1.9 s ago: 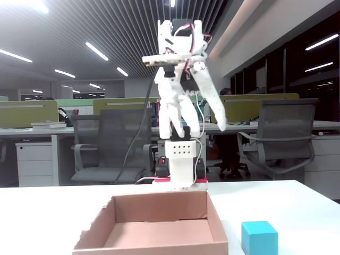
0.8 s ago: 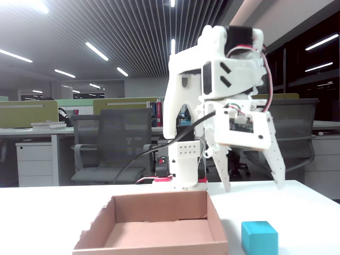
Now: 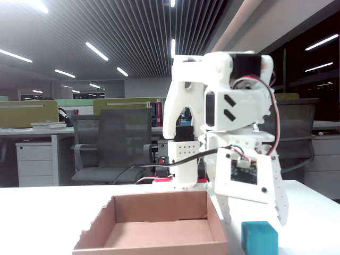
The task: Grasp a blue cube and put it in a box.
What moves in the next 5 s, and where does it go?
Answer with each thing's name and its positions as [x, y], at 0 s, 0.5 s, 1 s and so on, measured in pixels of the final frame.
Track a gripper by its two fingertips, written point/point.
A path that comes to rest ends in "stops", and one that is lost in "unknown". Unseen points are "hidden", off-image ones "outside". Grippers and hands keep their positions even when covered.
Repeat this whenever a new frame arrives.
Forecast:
blue cube: [259, 240] [259, 240] [259, 240] [256, 240] [260, 232] [246, 206] [217, 173] [174, 162] [153, 183] [151, 215] [155, 229]
white robot gripper: [228, 224]/[283, 224] [234, 235]/[287, 236] [236, 235]/[278, 237] [237, 235]/[274, 238] [241, 226]/[278, 229] [227, 200]/[264, 203] [200, 165]/[236, 171] [162, 153]/[191, 161] [144, 172]/[167, 182] [142, 203]/[164, 215] [145, 217]/[169, 233]

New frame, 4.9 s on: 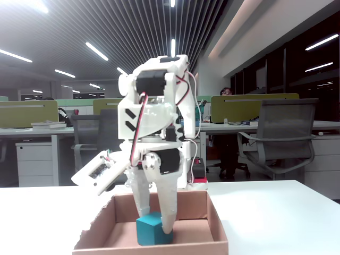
white robot gripper: [145, 217]/[167, 233] [146, 218]/[175, 234] [145, 216]/[181, 231] [140, 203]/[174, 211] [141, 174]/[170, 175] [147, 166]/[171, 166] [156, 168]/[180, 166] [162, 175]/[187, 173] [165, 185]/[191, 183] [166, 191]/[191, 189] [166, 192]/[194, 190]

